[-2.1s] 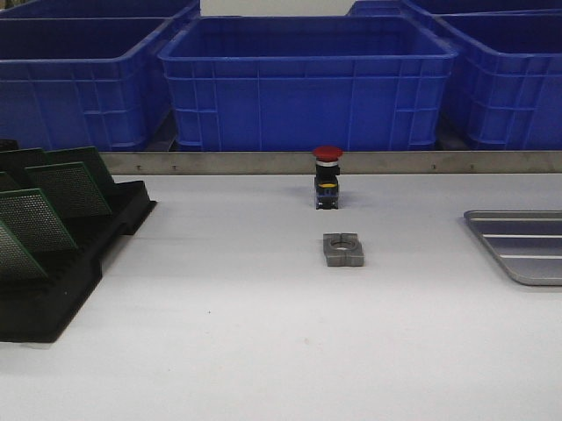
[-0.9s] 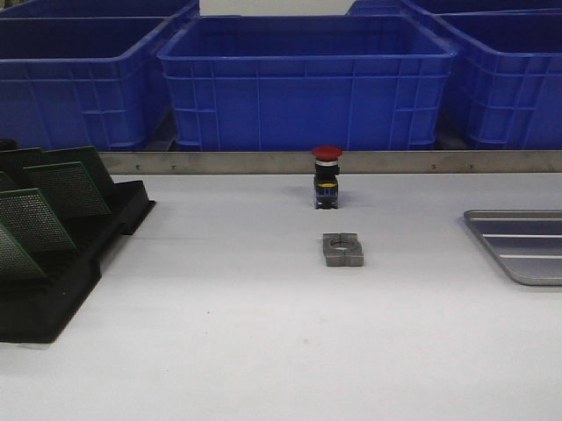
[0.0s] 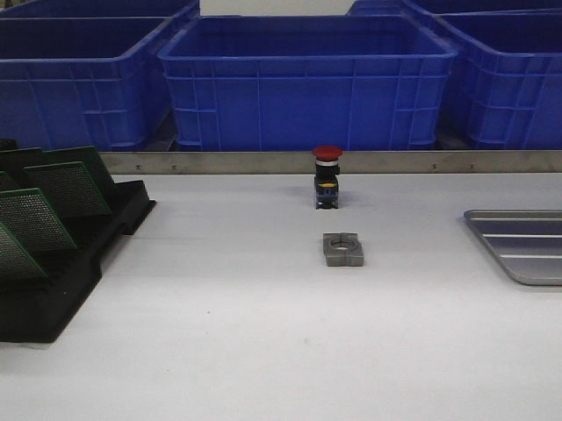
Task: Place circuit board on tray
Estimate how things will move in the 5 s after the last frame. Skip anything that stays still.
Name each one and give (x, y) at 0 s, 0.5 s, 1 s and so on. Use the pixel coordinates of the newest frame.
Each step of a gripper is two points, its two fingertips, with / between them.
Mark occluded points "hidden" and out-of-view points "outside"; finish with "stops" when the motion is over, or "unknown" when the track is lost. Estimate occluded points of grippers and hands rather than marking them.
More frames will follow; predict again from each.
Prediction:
green circuit board: (2, 249) (2, 249) (1, 250) (0, 246) (0, 212) (75, 174) (120, 161) (120, 161) (121, 160) (126, 161) (199, 159)
robot's left gripper: outside outside (6, 231)/outside (5, 257)/(4, 263) outside (93, 172)/(93, 173) (126, 166)/(126, 167) (127, 164)/(127, 166) (128, 164)/(127, 165) (126, 166)/(125, 168) (121, 95)/(127, 146)
robot's right gripper: outside outside outside outside outside outside outside (393, 167)/(457, 156) (168, 220)/(226, 180) (132, 208)/(151, 192) (185, 215)/(186, 214)

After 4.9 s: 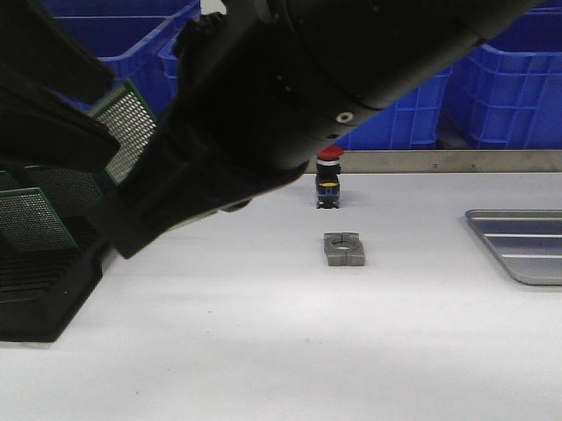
green circuit board: (151, 158) (390, 161) hidden hidden hidden (560, 247) stops
green circuit board: (28, 221) (28, 221) (28, 221) (28, 221) (28, 221) (28, 221) (28, 221) (28, 219) (28, 196) (57, 127) (131, 128)
robot's left gripper: (131, 114)/(131, 163) (110, 72)/(121, 125) (110, 72)/(121, 124) (110, 72)/(122, 124) (94, 57)/(106, 113) (31, 132)/(28, 194) (53, 198)/(55, 253) (71, 203)/(72, 223) (64, 184)/(64, 185) (98, 114)/(98, 115) (160, 101)/(160, 102)
robot's right gripper: (151, 205)/(152, 204) (378, 188)/(379, 188) outside outside outside outside (556, 94)/outside (557, 95)/outside (558, 95)/outside (486, 94)/(542, 82) (314, 154)/(347, 121)

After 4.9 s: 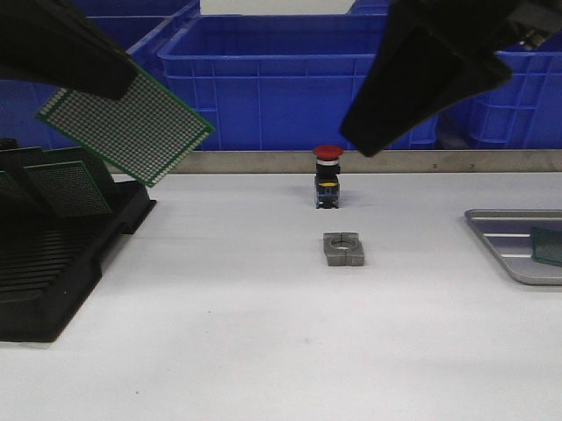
green circuit board: (125, 122) (158, 153) (163, 161) (170, 149) (290, 180) (410, 210) (530, 240) stops
robot's left gripper: (150, 97)/(150, 98) (188, 126)/(188, 127) (191, 134)/(191, 135) (195, 115)/(192, 139) (166, 67)/(174, 102) (166, 67)/(174, 101) (166, 67)/(174, 101) outside outside outside outside
robot's right gripper: (350, 149)/(384, 118) (200, 213)/(243, 171) (204, 230)/(225, 208) (207, 227)/(208, 226) (378, 186)/(379, 186) (555, 245)/(556, 245) (540, 238)/outside outside outside outside outside

